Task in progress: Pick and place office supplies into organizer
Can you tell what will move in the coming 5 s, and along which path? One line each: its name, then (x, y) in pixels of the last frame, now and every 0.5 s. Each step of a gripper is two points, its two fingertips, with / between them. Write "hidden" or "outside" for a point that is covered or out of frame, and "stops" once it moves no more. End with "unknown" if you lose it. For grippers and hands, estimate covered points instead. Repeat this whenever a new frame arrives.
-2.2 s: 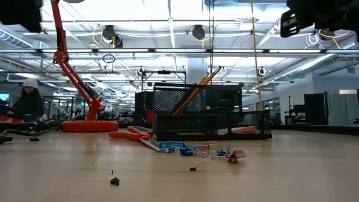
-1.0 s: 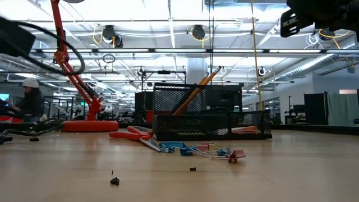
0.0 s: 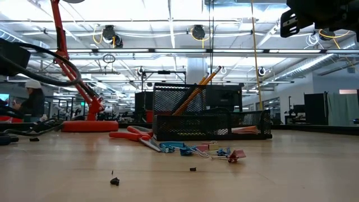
dark capped pen: (4, 140) (41, 97) (86, 63) (142, 42) (176, 55) (182, 77) (181, 92) (179, 106) stops
robot's left gripper: outside (9, 121)/(11, 120) (114, 40)/(116, 38) (161, 19)/(163, 17) (181, 52)/(183, 50) (187, 77)/(190, 75) (188, 81)/(190, 79) (188, 76)/(193, 73) (131, 35)/(133, 27) (3, 78)/(4, 66) outside

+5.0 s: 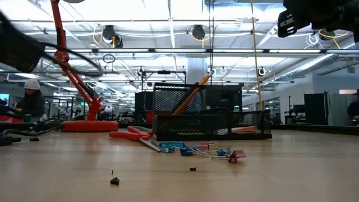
black pen: (6, 141) (4, 140) (5, 140) (5, 140) (5, 140) (6, 141) (8, 142) (15, 134) (37, 109) (138, 43) (168, 50)
robot's left gripper: outside outside outside outside outside outside outside outside (44, 110)/(44, 109) (147, 33)/(149, 31) (173, 41)/(175, 40)

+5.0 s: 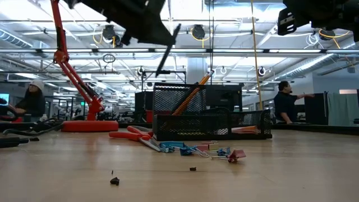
black pen: (168, 50) (182, 74) (181, 64) (175, 65) (181, 88) (184, 92) (184, 97) (182, 101) (182, 101) (181, 103) (179, 104)
robot's left gripper: (173, 41)/(175, 40) (187, 65)/(189, 65) (187, 49)/(189, 48) (178, 52)/(180, 51) (187, 85)/(189, 84) (190, 83)/(193, 82) (190, 65)/(199, 63) (171, 12)/(175, 2) (186, 82)/(188, 80) (177, 102)/(179, 102) (180, 103)/(182, 103)

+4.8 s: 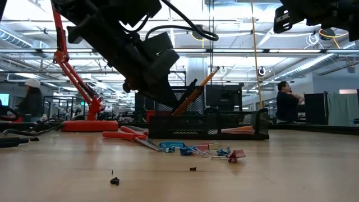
black pen with rubber grip: (10, 143) (10, 143) (10, 143) (10, 143) (10, 143) (10, 143) (12, 143) (58, 104) (155, 55) (187, 76) (190, 89)
robot's left gripper: (177, 103)/(179, 103) (176, 55)/(177, 54) (8, 67)/(4, 62) outside outside outside outside (81, 101)/(82, 100) (173, 36)/(176, 35) (193, 69)/(196, 69) (194, 84)/(197, 84)

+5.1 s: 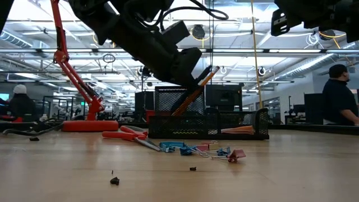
black pen with rubber grip: (190, 90) (184, 99) (181, 104) (181, 104) (181, 104) (181, 104) (181, 104) (181, 104) (181, 104) (178, 104) (177, 104)
robot's left gripper: (195, 84)/(197, 84) (193, 85)/(199, 85) (163, 9)/(167, 6) (111, 56)/(111, 55) (107, 28)/(106, 28) (116, 44)/(115, 44) (120, 63)/(119, 62) (122, 69)/(121, 67) (121, 73)/(120, 71) stops
robot's right gripper: outside outside (277, 1)/(277, 1) (258, 21)/(257, 22) (238, 22)/(237, 23) (240, 27)/(233, 32) (225, 74)/(215, 77) (239, 90)/(222, 93) (212, 111)/(199, 111) (217, 137)/(204, 136) (216, 139)/(202, 137)

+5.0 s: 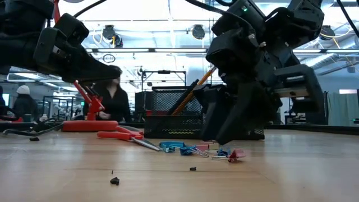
dark capped pen: (176, 107) (170, 107) stops
black pen: (176, 104) (171, 104) (171, 104) (169, 104) stops
black pen with rubber grip: (177, 104) (172, 104) (172, 104) (170, 104) stops
black mesh desk organizer: (203, 114) (196, 114) stops
pink binder clip: (205, 146) (203, 145) (203, 144) (186, 130) (167, 84) (171, 93) hidden hidden hidden hidden hidden
robot's left gripper: (121, 73)/(120, 71) (121, 73)/(120, 71) (121, 73)/(120, 72) (121, 73)/(120, 72) (120, 74)/(119, 72) (120, 74)/(119, 72) (120, 74)/(119, 72) (120, 74)/(119, 72) (126, 91)/(127, 90) (142, 94)/(144, 93) (145, 101)/(146, 100)
robot's right gripper: (216, 139)/(202, 137) (214, 150)/(202, 148) (208, 144)/(203, 144) (187, 124)/(184, 124) (169, 81)/(168, 81) (172, 91)/(172, 90) (175, 100)/(174, 99) (171, 97)/(171, 95) (171, 65)/(170, 64) (190, 58)/(190, 58) (195, 55)/(195, 55)

